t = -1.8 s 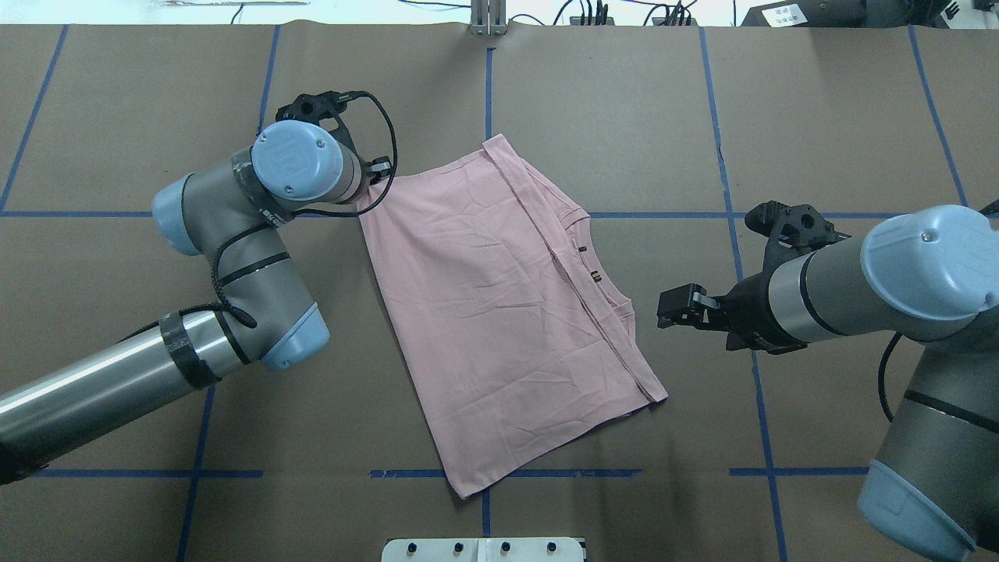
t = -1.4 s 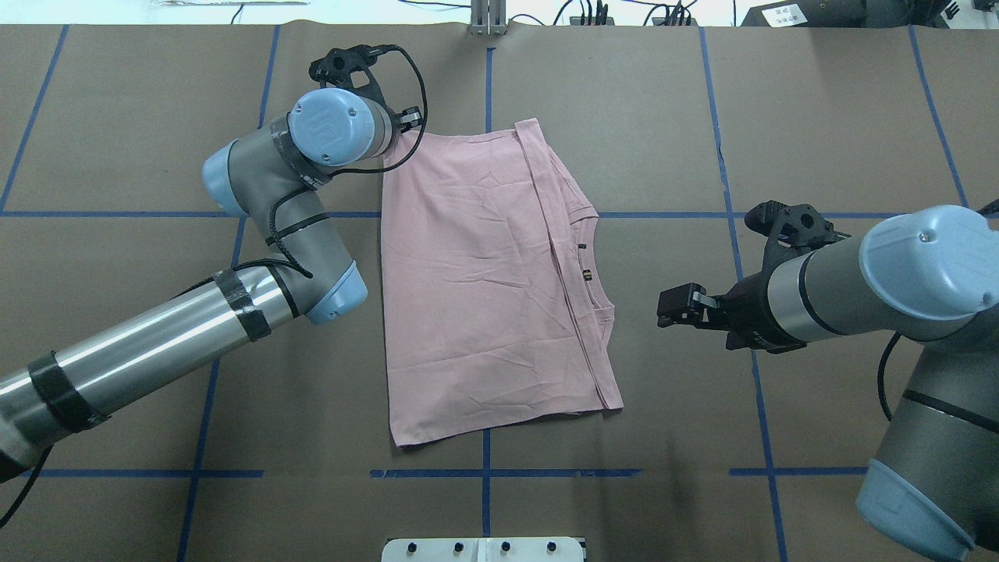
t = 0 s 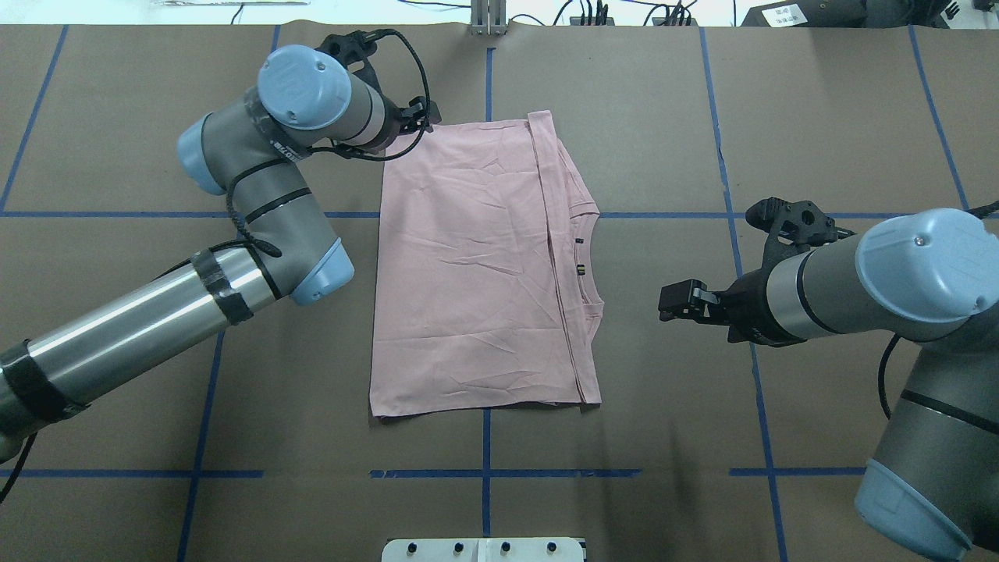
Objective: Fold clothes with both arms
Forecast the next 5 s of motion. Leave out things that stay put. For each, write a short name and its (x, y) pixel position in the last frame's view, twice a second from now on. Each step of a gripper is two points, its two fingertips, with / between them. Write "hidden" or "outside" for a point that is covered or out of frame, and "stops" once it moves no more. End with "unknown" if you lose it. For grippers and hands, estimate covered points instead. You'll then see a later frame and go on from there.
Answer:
robot's left gripper: (372, 157)/(422, 137) (354, 277)/(405, 246) (370, 380)/(419, 343) (365, 408)/(413, 371) (364, 411)/(409, 377) (371, 418)/(411, 389) (392, 418)/(394, 417) stops
robot's right gripper: (664, 314)/(726, 333) (664, 311)/(726, 331) (661, 310)/(723, 329) (658, 306)/(720, 325) (657, 304)/(719, 324) (658, 304)/(720, 323) (657, 304)/(719, 323) (646, 310)/(707, 329) (578, 339)/(639, 361) (550, 368)/(608, 392) (541, 372)/(596, 396)

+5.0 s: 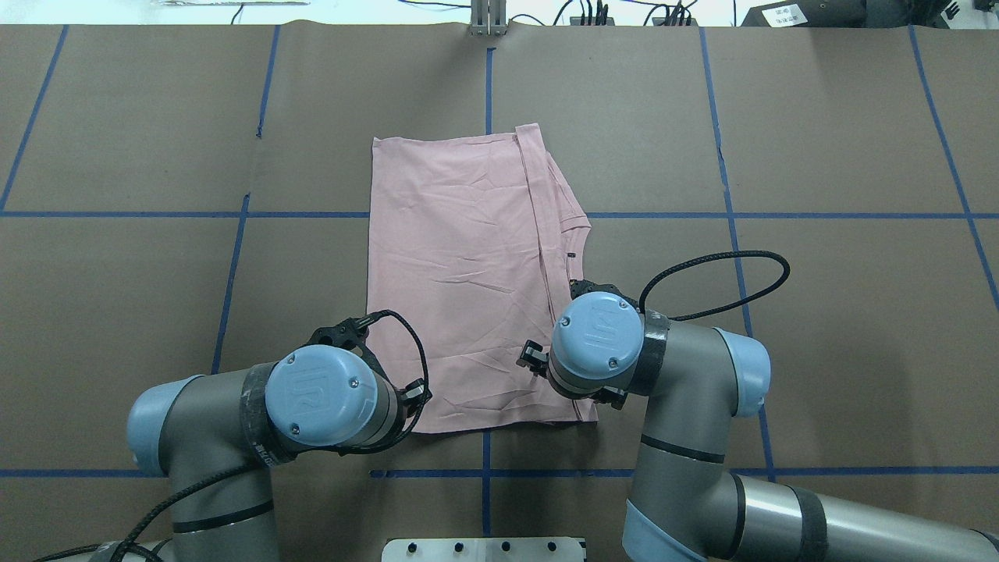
pink t-shirt: (475, 284) (475, 284) (475, 284) (475, 286) (475, 287) (477, 296) (485, 318) (490, 322) (492, 306) (495, 290) (497, 283)
robot's left gripper: (396, 420)/(398, 419) (396, 420)/(398, 419) (397, 420)/(399, 418) (398, 418)/(399, 416) (397, 417)/(399, 416) (398, 420)/(400, 419) (404, 445)/(406, 444) (409, 456)/(411, 455) (413, 428)/(415, 427) (407, 375)/(408, 374) (403, 358)/(405, 357)
robot's right gripper: (541, 372)/(595, 396) (541, 381)/(595, 405) (546, 387)/(589, 406) (553, 393)/(573, 401) (558, 394)/(560, 395) (555, 396)/(558, 397) (552, 442)/(554, 443) (567, 438)/(570, 439) (564, 386)/(566, 387) (571, 351)/(574, 352) (576, 334)/(578, 335)

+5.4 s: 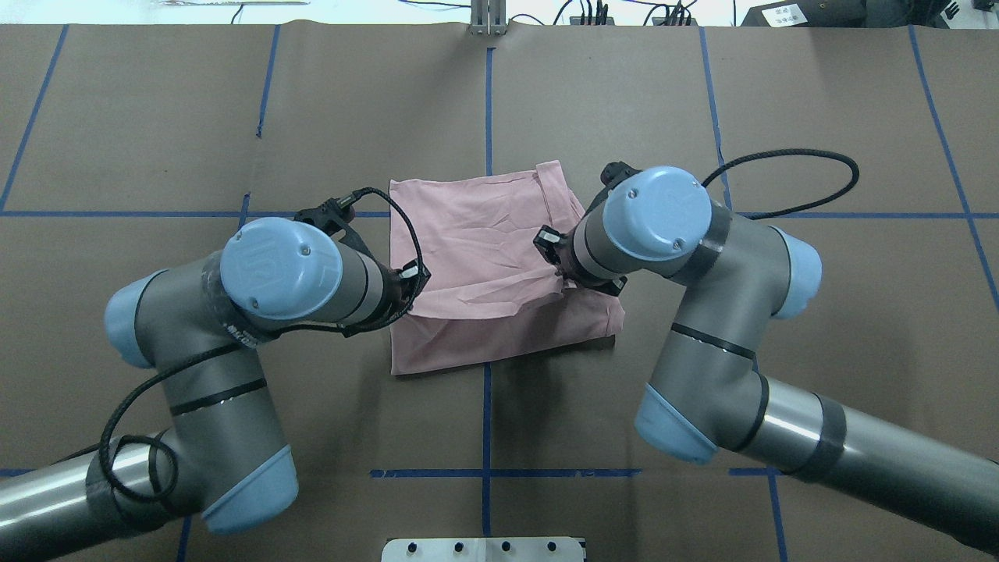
pink t-shirt: (498, 270) (498, 236) stops
robot's left gripper: (404, 298)/(406, 296) (384, 184)/(386, 182) (361, 170)/(396, 145) (322, 142)/(371, 111) (181, 84)/(242, 68) outside/(53, 51) outside outside outside outside outside
robot's right gripper: (560, 268)/(562, 269) (552, 169)/(554, 170) (550, 126)/(579, 147) (584, 100)/(632, 126) (728, 108)/(790, 111) (942, 142)/outside outside outside outside outside outside

